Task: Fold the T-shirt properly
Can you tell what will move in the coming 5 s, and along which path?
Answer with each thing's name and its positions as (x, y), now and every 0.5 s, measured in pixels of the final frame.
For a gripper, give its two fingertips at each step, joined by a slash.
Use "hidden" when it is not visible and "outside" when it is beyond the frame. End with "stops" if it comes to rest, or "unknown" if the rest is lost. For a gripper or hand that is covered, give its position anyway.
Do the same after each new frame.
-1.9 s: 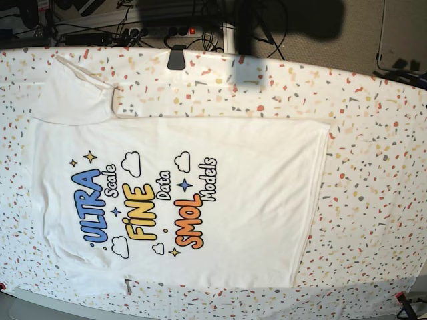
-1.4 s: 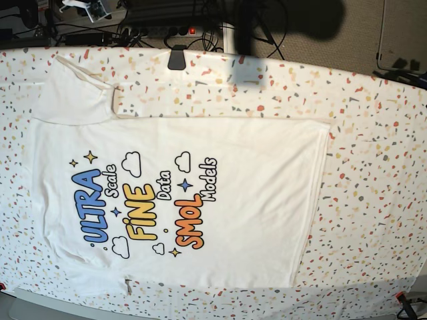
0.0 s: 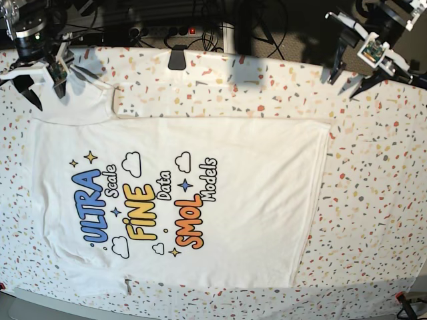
robot's left gripper: (348, 89)/(332, 77) (367, 126)/(356, 109) (363, 131)/(353, 114) (332, 133)/(324, 116) (319, 135)/(312, 117) (294, 165)/(287, 148) (317, 140)/(312, 123) (304, 130)/(305, 114) (314, 133)/(314, 118) (310, 127)/(310, 127) (310, 127)/(310, 127)
robot's right gripper: (73, 94)/(54, 107) (67, 84)/(52, 100) (60, 81)/(45, 96) (60, 81)/(46, 96) (66, 77)/(53, 93) (66, 78)/(52, 94) (65, 84)/(52, 100) (67, 93)/(53, 109) (66, 92)/(51, 108) (77, 80)/(64, 97) (91, 70)/(71, 94)

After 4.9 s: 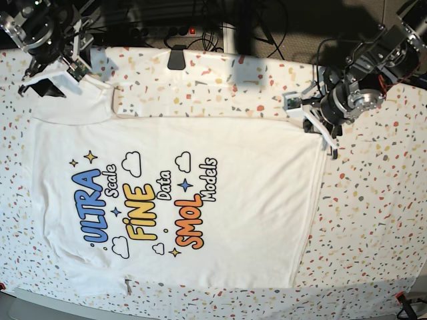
white printed T-shirt: (168, 192) (168, 192) (168, 192) (168, 192) (168, 192) (168, 192) (168, 192) (175, 197) (177, 202) (178, 207) (179, 211)
robot's left gripper: (310, 127)/(310, 127) (310, 127)/(310, 127) (310, 127)/(310, 127) (310, 128)/(310, 127) (310, 128)/(310, 127) (310, 128)/(310, 127) (310, 128)/(310, 127) (321, 141)/(321, 140) (321, 152)/(321, 152) (319, 168)/(319, 167) (295, 177)/(295, 176)
robot's right gripper: (92, 68)/(73, 92) (88, 66)/(70, 89) (87, 73)/(69, 94) (106, 60)/(91, 83) (98, 70)/(87, 84) (92, 80)/(90, 82) (90, 81)/(90, 82) (86, 104)/(85, 105) (82, 137)/(81, 138) (78, 163)/(77, 163) (81, 179)/(81, 179)

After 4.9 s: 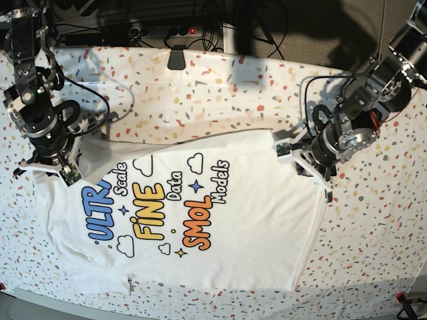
white printed T-shirt: (179, 211) (178, 214) (177, 218) stops
robot's left gripper: (303, 174)/(303, 174) (301, 190)/(301, 189) (309, 196)/(309, 196) (312, 205)/(311, 204) (307, 205)/(307, 204) (309, 204)/(309, 204) (309, 204)/(309, 204) (319, 227)/(312, 210) (311, 211)/(301, 196) (290, 205)/(287, 191) (292, 175)/(290, 160)
robot's right gripper: (81, 179)/(81, 180) (77, 177)/(76, 177) (97, 195)/(97, 195) (98, 213)/(97, 214) (93, 218)/(93, 219) (103, 213)/(85, 227) (103, 213)/(85, 227) (102, 212)/(85, 226) (110, 194)/(92, 206) (88, 182)/(75, 201) (89, 144)/(79, 165)

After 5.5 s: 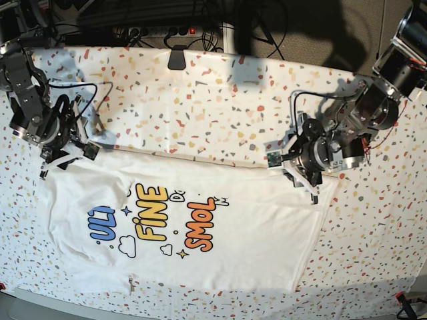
robot's left gripper: (291, 174)/(289, 159) (292, 178)/(290, 163) (293, 184)/(291, 168) (307, 200)/(303, 185) (317, 192)/(317, 176) (305, 186)/(305, 174) (306, 184)/(306, 172) (316, 181)/(316, 175) stops
robot's right gripper: (89, 139)/(82, 155) (103, 136)/(93, 158) (99, 139)/(90, 160) (99, 140)/(90, 161) (96, 139)/(86, 159) (95, 140)/(85, 161) (95, 145)/(85, 165) (94, 150)/(82, 170) (92, 151)/(80, 170) (92, 139)/(82, 159) (85, 148)/(85, 148)

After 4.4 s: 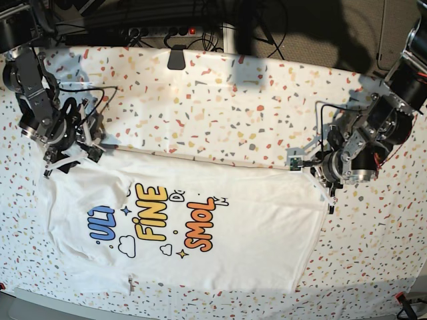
white printed T-shirt: (177, 220) (177, 220) (177, 219) (180, 213) (182, 203) (182, 187) (180, 171) (177, 157) (176, 151) stops
robot's left gripper: (315, 178)/(315, 178) (315, 178)/(315, 178) (315, 178)/(315, 177) (329, 178)/(329, 177) (328, 157)/(328, 157) (334, 131)/(334, 130) (334, 112)/(333, 112) (328, 85)/(328, 85) (325, 74)/(325, 74) (325, 67)/(325, 66) (325, 66)/(325, 66)
robot's right gripper: (95, 138)/(84, 159) (85, 148)/(85, 148) (90, 147)/(89, 148) (93, 133)/(92, 134) (89, 119)/(89, 120) (80, 107)/(80, 108) (75, 81)/(75, 81) (70, 74)/(70, 74) (66, 79)/(65, 79) (64, 73)/(64, 73) (63, 72)/(63, 73)

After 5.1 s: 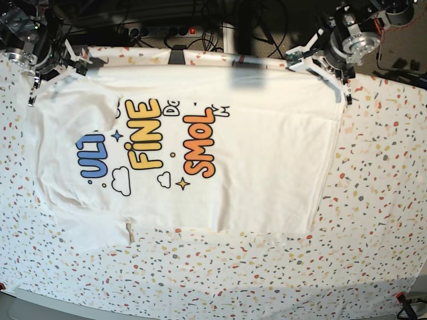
robot's left gripper: (325, 66)/(325, 66) (327, 66)/(327, 65) (328, 66)/(327, 65) (332, 70)/(332, 67) (313, 80)/(313, 77) (305, 98)/(301, 83) (313, 105)/(306, 91) (319, 127)/(311, 113) (304, 188)/(290, 176) (316, 258)/(299, 247) (352, 291)/(333, 285)
robot's right gripper: (64, 72)/(63, 73) (66, 66)/(65, 67) (67, 59)/(63, 73) (67, 59)/(63, 73) (67, 59)/(63, 73) (63, 59)/(57, 79) (81, 62)/(74, 83) (98, 97)/(85, 118) (103, 153)/(84, 171) (97, 193)/(76, 209) (99, 216)/(76, 231)

